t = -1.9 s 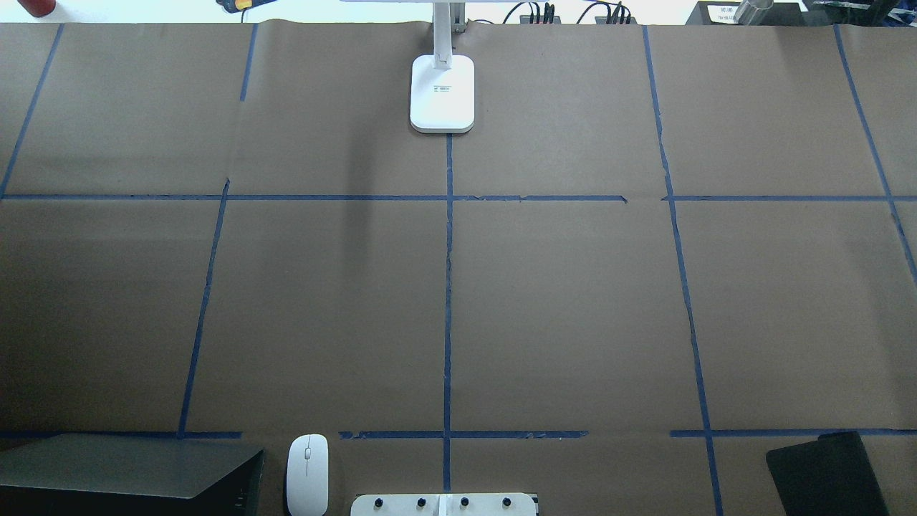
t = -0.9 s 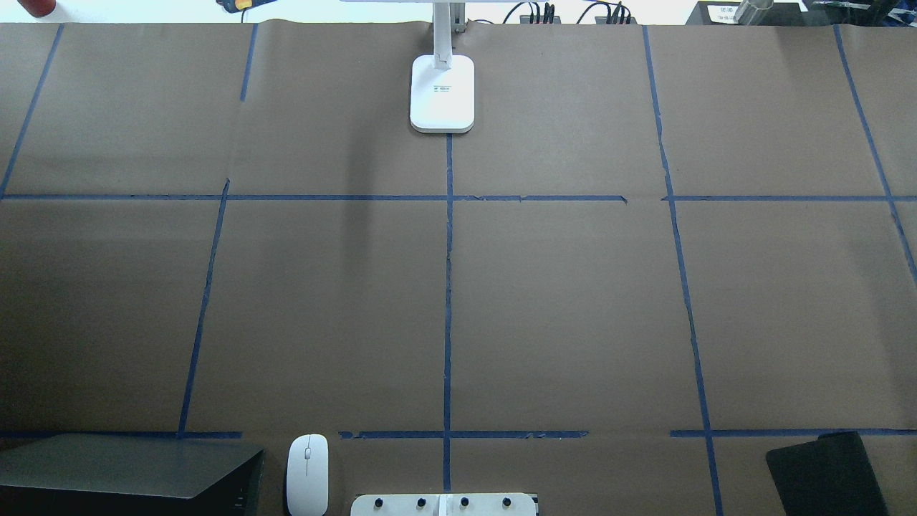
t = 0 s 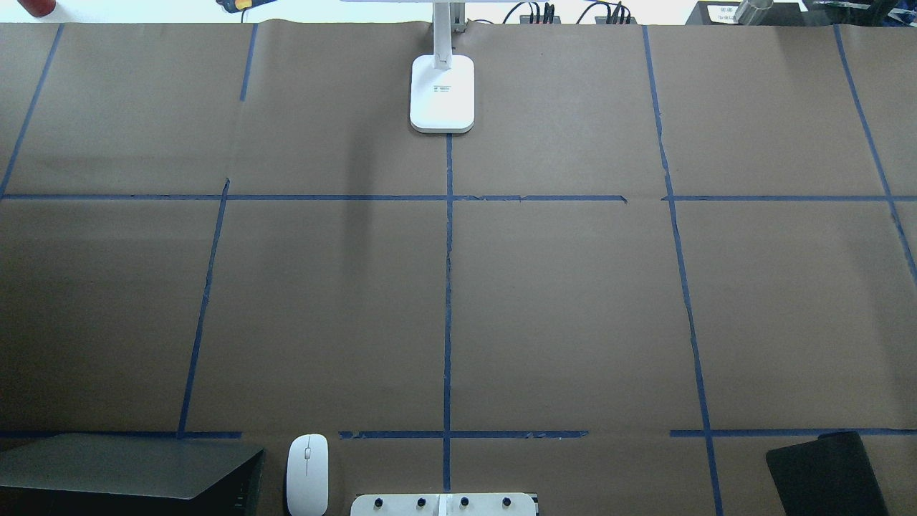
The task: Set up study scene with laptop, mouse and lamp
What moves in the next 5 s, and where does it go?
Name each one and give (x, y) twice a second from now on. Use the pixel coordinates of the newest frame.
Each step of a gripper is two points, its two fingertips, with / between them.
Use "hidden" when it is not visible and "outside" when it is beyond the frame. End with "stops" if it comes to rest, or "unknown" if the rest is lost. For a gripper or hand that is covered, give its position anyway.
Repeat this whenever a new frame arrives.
robot's left gripper: outside outside outside outside outside/(57, 374) (20, 479)/(70, 396) (46, 505)/(85, 420) (53, 513)/(90, 428) outside/(99, 455) outside/(98, 459) (71, 515)/(90, 468)

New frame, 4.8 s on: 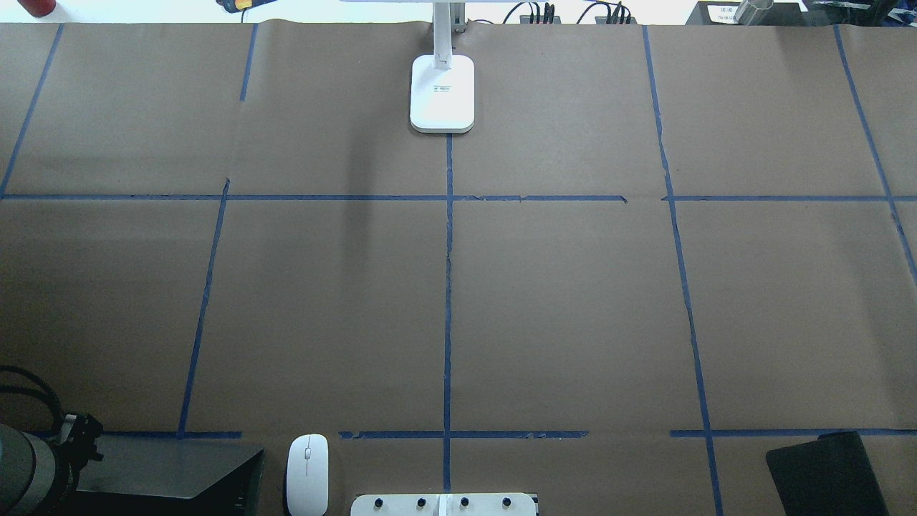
grey laptop: (132, 484) (133, 487) (138, 480) (148, 428) (177, 330) (231, 274) (311, 240) (389, 239) (421, 238) (427, 229) (427, 226)
robot's left gripper: outside/(94, 460) (77, 487)/(85, 468) (69, 436)/(70, 431) (67, 349)/(68, 344) (128, 246)/(128, 243) (193, 186)/(194, 182) (281, 155)/(281, 152) (392, 165)/(392, 162) (426, 163)/(426, 160) (430, 155)/(430, 151) (418, 160)/(417, 115)

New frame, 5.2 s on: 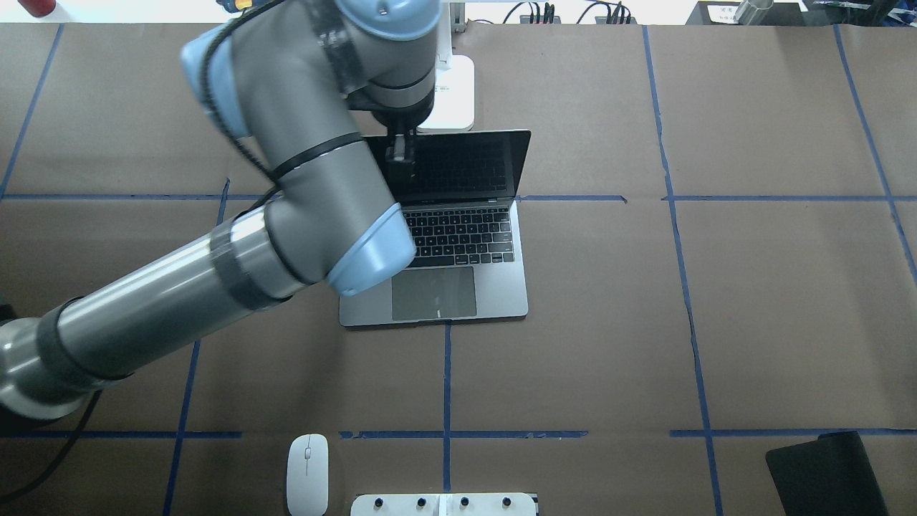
robot's left gripper: (401, 171)/(404, 113) (327, 222)/(354, 159) (282, 332)/(338, 283) (261, 384)/(328, 348) (261, 406)/(330, 372) (262, 409)/(332, 375) stops
robot's right gripper: outside outside outside (852, 278)/(902, 290) (818, 363)/(872, 371) (815, 424)/(871, 430) (846, 447)/(904, 449) (824, 466)/(883, 469) (831, 475)/(891, 479) (847, 477)/(901, 481) (853, 479)/(885, 482)

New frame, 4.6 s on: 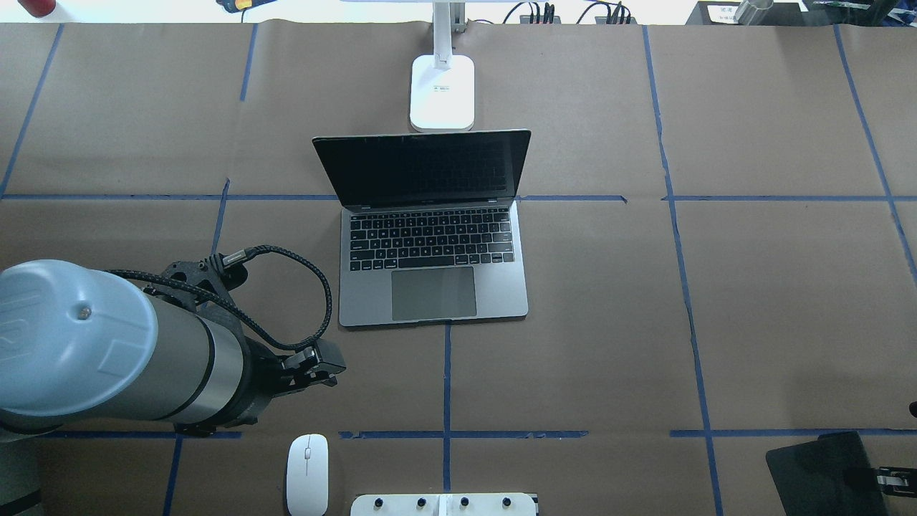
black mouse pad: (828, 483) (828, 483) (825, 483) (811, 478) (755, 445) (703, 403) (652, 357) (608, 310) (575, 270) (566, 258) (567, 257)
robot's left gripper: (258, 413)/(329, 379) (258, 413)/(329, 379) (256, 414)/(328, 379) (256, 413)/(328, 378) (255, 414)/(327, 378) (255, 414)/(326, 378) (255, 413)/(326, 378) (255, 413)/(326, 378) (253, 414)/(325, 378) (253, 414)/(326, 378) (243, 425)/(316, 392)
robot's right gripper: (849, 477)/(898, 481) (854, 479)/(883, 482) (859, 480)/(876, 482) (853, 470)/(854, 470) (791, 428)/(792, 428) (733, 383)/(734, 384) (689, 343)/(689, 343) (639, 290)/(639, 290) (608, 253)/(608, 253) (599, 242)/(599, 242) (608, 223)/(634, 231)

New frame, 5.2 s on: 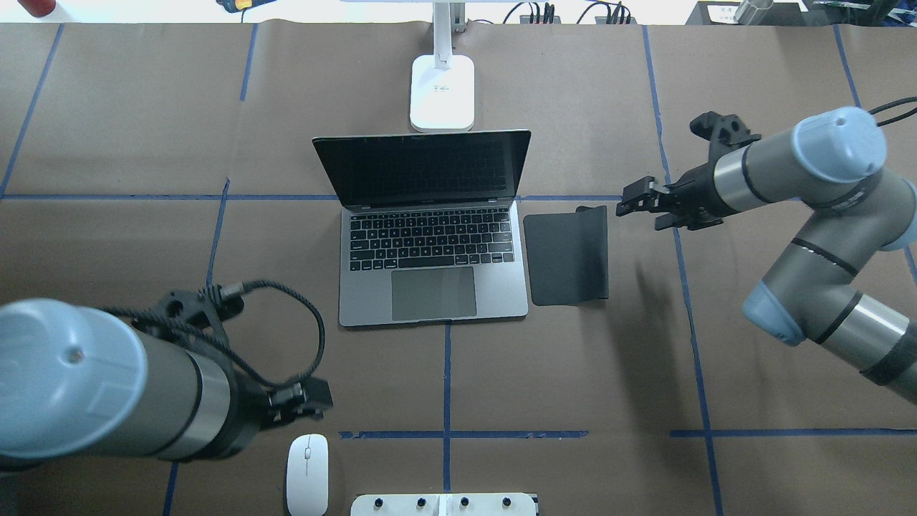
white computer mouse: (307, 474) (307, 474) (307, 474) (307, 474) (307, 474) (307, 474) (312, 472) (317, 467) (323, 443) (347, 416) (422, 363)
robot's left gripper: (241, 440)/(316, 412) (259, 469)/(330, 455) (272, 467)/(335, 455) (271, 474)/(333, 463) (274, 483)/(335, 473) (282, 483)/(342, 474) (291, 478)/(347, 469) (300, 468)/(339, 461) (290, 448)/(331, 440) (328, 413)/(371, 407) (401, 365)/(442, 360)
robot's right gripper: (621, 213)/(655, 224) (671, 204)/(717, 215) (722, 196)/(779, 198) (787, 188)/(853, 184) (810, 188)/(879, 183) (811, 188)/(880, 183) (811, 188)/(880, 182) (810, 188)/(880, 182) (815, 189)/(884, 184) (851, 214)/outside outside

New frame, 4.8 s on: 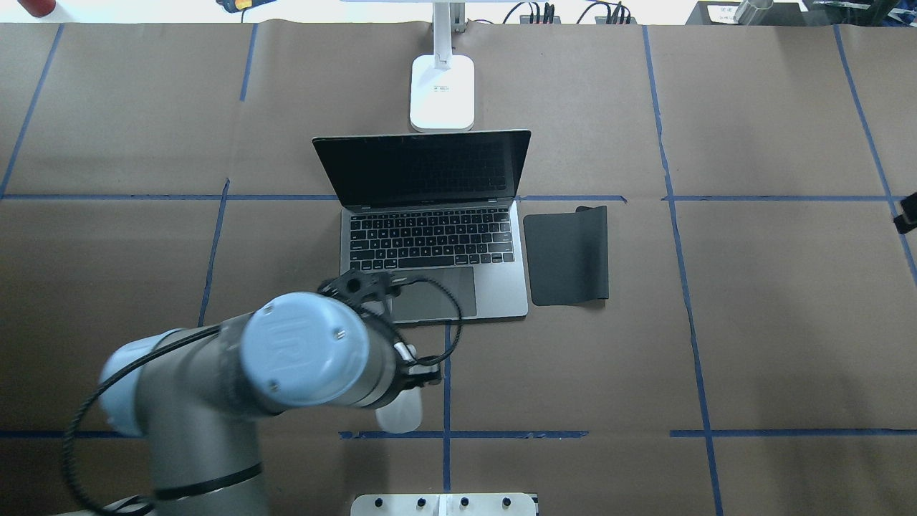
white computer mouse: (398, 387) (464, 322) (523, 285) (568, 256) (569, 250) stops
robot's left gripper: (374, 386)/(416, 381) (445, 321)/(485, 317) (519, 267)/(558, 262) (549, 253)/(586, 249) (548, 247)/(583, 243) (540, 244)/(591, 237) (541, 243)/(595, 233) (487, 273)/(545, 262) (388, 294)/(451, 286) (264, 287)/(330, 286) (125, 259)/(191, 260)
robot's right gripper: (900, 226)/outside outside outside outside outside outside outside outside outside outside outside

